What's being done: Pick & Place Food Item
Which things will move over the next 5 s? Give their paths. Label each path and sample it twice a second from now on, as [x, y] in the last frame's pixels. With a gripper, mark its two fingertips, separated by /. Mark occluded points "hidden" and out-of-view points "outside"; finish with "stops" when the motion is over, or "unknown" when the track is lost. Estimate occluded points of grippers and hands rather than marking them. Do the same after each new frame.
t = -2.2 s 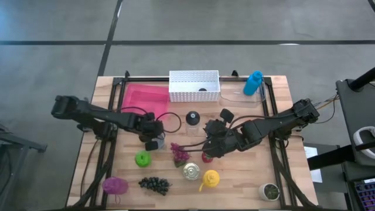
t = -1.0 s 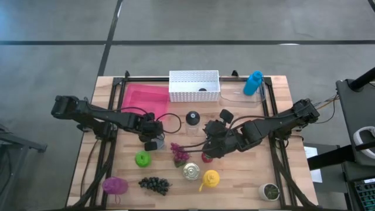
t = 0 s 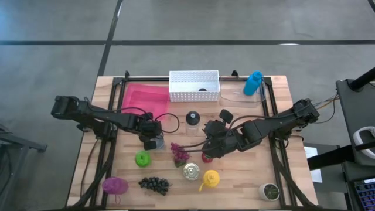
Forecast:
tin can with blue label: [157, 142] [157, 142] [156, 141] [156, 141] [156, 139] [155, 137] [155, 135] stops
robot's left gripper: [155, 132]/[155, 134] [155, 133]/[155, 134] [155, 133]/[155, 133] [155, 132]/[155, 132] [154, 132]/[154, 132] [153, 132]/[153, 132] [152, 133]/[152, 133] [152, 135]/[152, 135] [150, 135]/[150, 135] [150, 131]/[150, 131] [148, 131]/[148, 131]
robot's right gripper: [203, 129]/[205, 126] [203, 129]/[205, 126] [203, 129]/[205, 126] [203, 129]/[205, 126] [203, 129]/[205, 126] [203, 129]/[205, 126] [203, 129]/[204, 126] [202, 129]/[204, 126] [202, 129]/[204, 126] [202, 129]/[204, 126] [201, 137]/[202, 134]

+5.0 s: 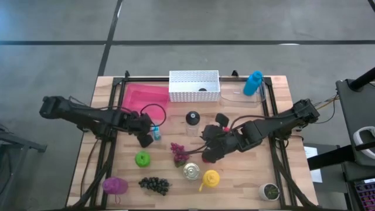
robot's left gripper: [148, 131]/[148, 131] [148, 133]/[148, 133] [148, 133]/[148, 133] [150, 133]/[150, 133] [150, 133]/[150, 133] [150, 133]/[150, 133] [152, 131]/[152, 131] [154, 132]/[154, 132] [150, 132]/[155, 134] [150, 131]/[161, 133] [146, 131]/[160, 132]
robot's right gripper: [201, 137]/[202, 134] [203, 147]/[203, 144] [205, 156]/[204, 152] [213, 152]/[213, 148] stops

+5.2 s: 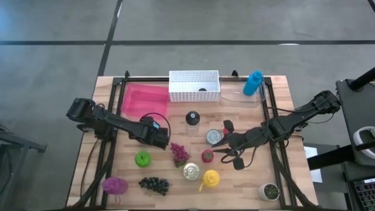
tin can with blue label: [155, 130] [155, 129] [156, 129] [156, 129] [156, 129] [155, 128] [152, 123] [144, 110] hidden hidden hidden
robot's left gripper: [143, 130]/[158, 131] [144, 126]/[158, 129] [147, 126]/[159, 130] [149, 127]/[158, 129] [151, 127]/[156, 129] [151, 126]/[156, 128] [148, 121]/[153, 123] [137, 102]/[143, 103] [135, 95]/[140, 97] [136, 99]/[141, 101] [135, 101]/[143, 103]

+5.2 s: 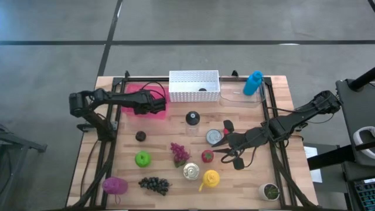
robot's left gripper: [135, 101]/[144, 103] [136, 101]/[149, 105] [138, 103]/[151, 106] [141, 102]/[154, 106] [142, 105]/[156, 109] [138, 104]/[151, 107] [133, 103]/[146, 106] [137, 100]/[151, 104] [145, 107]/[157, 115] [148, 116]/[158, 126] [154, 122]/[160, 135]

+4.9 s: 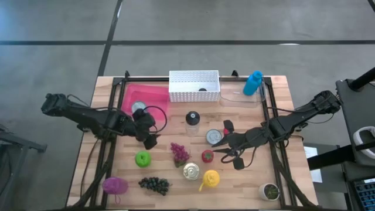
robot's right gripper: [213, 151]/[212, 148] [213, 152]/[212, 148] [213, 151]/[212, 148] [213, 154]/[212, 146] [214, 157]/[211, 143] [214, 158]/[211, 143] [214, 157]/[211, 143] [211, 169]/[207, 156] [208, 182]/[204, 171] [211, 184]/[206, 174] [212, 184]/[208, 174]

